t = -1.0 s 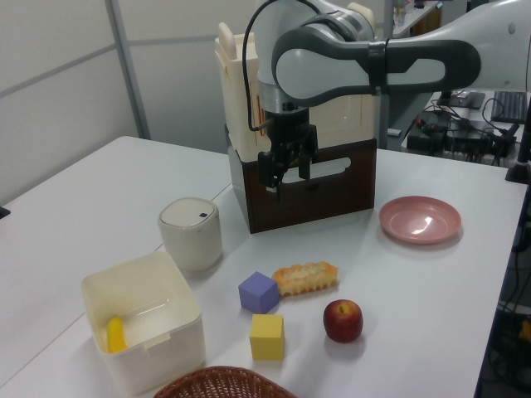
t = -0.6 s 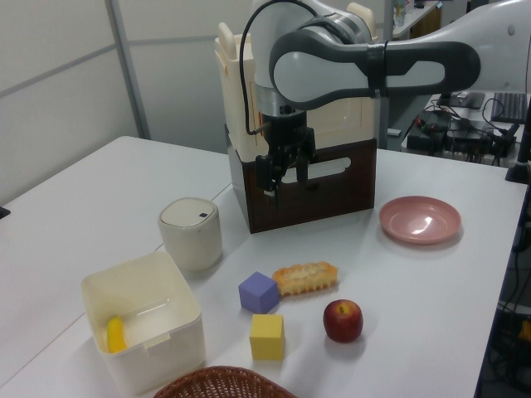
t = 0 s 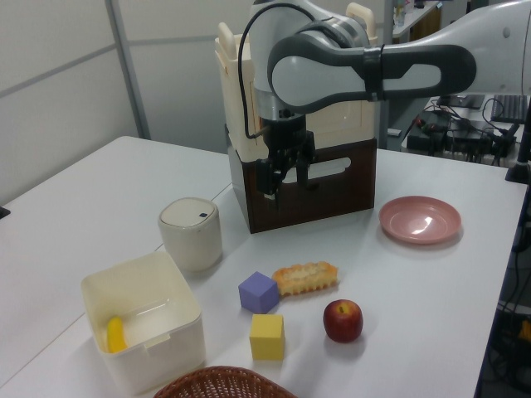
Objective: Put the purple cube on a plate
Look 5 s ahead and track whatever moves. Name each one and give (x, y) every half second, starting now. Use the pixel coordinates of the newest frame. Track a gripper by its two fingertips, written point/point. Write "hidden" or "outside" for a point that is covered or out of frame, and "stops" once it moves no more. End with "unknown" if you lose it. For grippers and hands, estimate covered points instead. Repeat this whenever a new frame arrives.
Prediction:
purple cube: (259, 293) (259, 293) (259, 293) (259, 293) (259, 293) (261, 288) (290, 237) (334, 204) (382, 193) (412, 191) (419, 201)
ridged bread roll: (304, 279) (304, 279) (304, 279) (304, 279) (304, 279) (306, 277) (315, 259) (323, 276) stops
gripper: (302, 185)/(275, 207) (292, 207)/(267, 230) (282, 244)/(256, 266) (275, 269)/(249, 291) (267, 284)/(244, 306) (267, 284)/(252, 299) (296, 232)/(283, 246) (340, 197)/(329, 209) (388, 185)/(383, 197) (422, 182)/(418, 194) (422, 198)/(418, 210)

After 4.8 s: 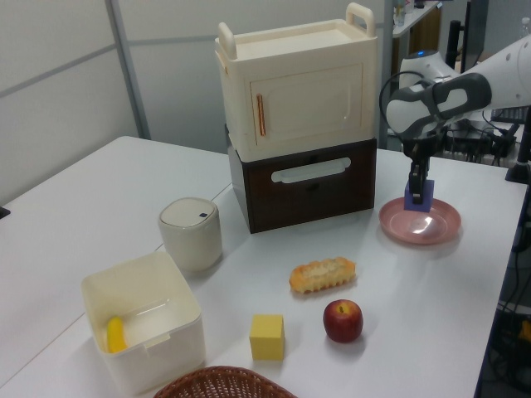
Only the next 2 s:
purple cube: (419, 196) (419, 207) (418, 217) stops
gripper: (424, 190)/(420, 202) (422, 194)/(416, 212) (400, 175)/(390, 193) (368, 169)/(348, 188) (330, 170)/(306, 191)

